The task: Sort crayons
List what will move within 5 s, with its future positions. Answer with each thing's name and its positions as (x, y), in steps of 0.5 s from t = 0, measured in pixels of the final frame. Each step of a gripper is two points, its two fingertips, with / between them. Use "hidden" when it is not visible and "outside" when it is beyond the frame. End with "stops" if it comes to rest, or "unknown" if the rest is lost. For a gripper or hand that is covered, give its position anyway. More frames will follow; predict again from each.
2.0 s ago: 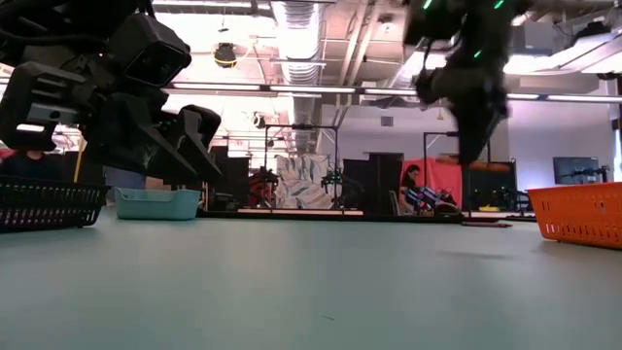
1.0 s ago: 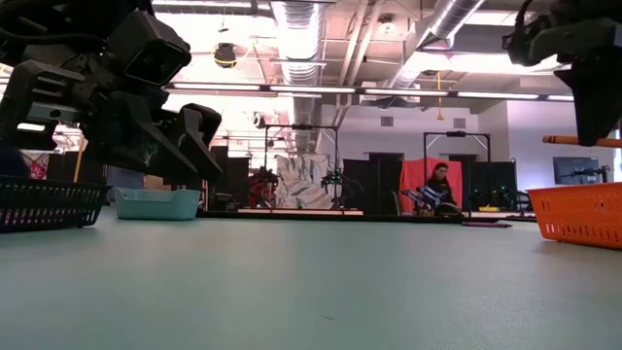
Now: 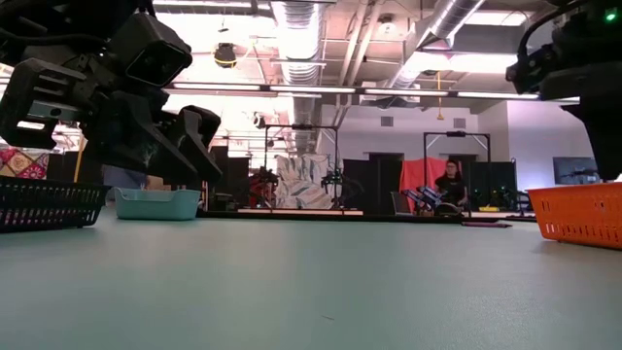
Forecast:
purple crayon: (487, 225) (487, 225) (487, 225) (487, 225) (487, 225) (487, 225) (486, 225) (461, 195) (410, 117) (350, 45) (335, 36)
robot's left gripper: (216, 178)/(195, 179) (216, 178)/(195, 179) (215, 180)/(195, 181) (210, 190)/(189, 191) (214, 189)/(196, 190) (217, 191)/(200, 193) (217, 192)/(199, 195) (235, 169)/(220, 170) (291, 75)/(289, 69) (315, 26)/(314, 15) (320, 16)/(320, 5)
robot's right gripper: (618, 176)/outside (553, 175)/(565, 169) (447, 178)/(456, 175) (478, 187)/(486, 185) (484, 215)/(493, 212) (471, 217)/(478, 214) (480, 230)/(481, 229) (461, 206)/(461, 206) (410, 119)/(410, 119) (345, 40)/(345, 40) (333, 30)/(333, 30)

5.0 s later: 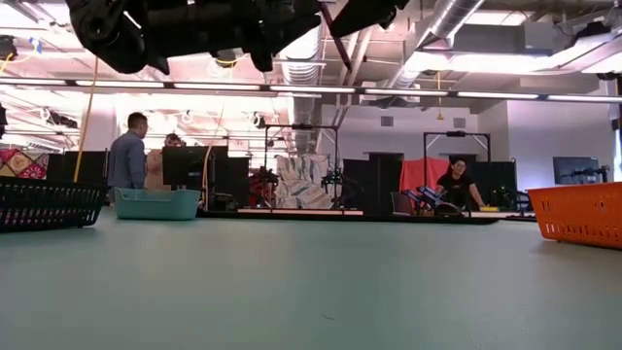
purple crayon: (335, 36) (329, 31) (329, 29) (263, 58) (152, 109) (87, 137) (34, 152) (24, 158) hidden hidden hidden
robot's left gripper: (320, 16)/(320, 5) (327, 9)/(327, 1) (327, 3)/(327, 1) (324, 4)/(324, 4) (199, 72)/(199, 72) (111, 123)/(111, 123) (49, 141)/(49, 141) (42, 152)/(42, 152) (44, 152)/(41, 151) (5, 146)/outside (96, 65)/(82, 63)
robot's right gripper: (333, 30)/(333, 30) (325, 24)/(325, 24) (325, 23)/(325, 23) (342, 39)/(342, 43) (438, 102)/(435, 106) (482, 129)/(478, 131) (486, 122)/(481, 124) (483, 122)/(479, 124) (482, 122)/(478, 124) (500, 119)/(493, 121) (539, 66)/(528, 70)

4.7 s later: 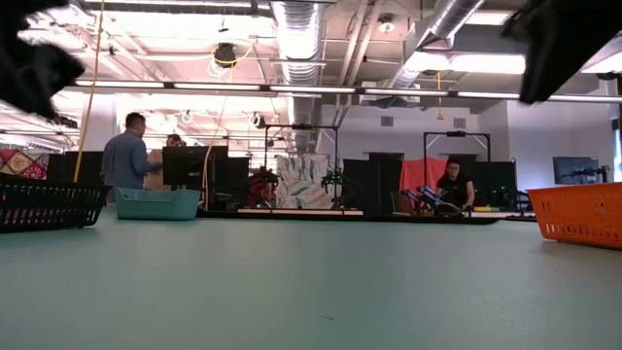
robot's left gripper: (37, 118)/(21, 113) (120, 51)/(106, 49) (194, 94)/(185, 94) (215, 119)/(210, 117) (194, 134)/(190, 132) (172, 123)/(168, 122) (165, 107)/(161, 105) (154, 99)/(146, 96) (148, 97)/(140, 94) stops
robot's right gripper: (539, 102)/(527, 104) (508, 103)/(500, 105) (449, 125)/(446, 126) (442, 143)/(441, 145) (458, 146)/(458, 148) (469, 136)/(468, 139) (476, 128)/(473, 132) (493, 118)/(485, 123) (505, 113)/(494, 119) stops

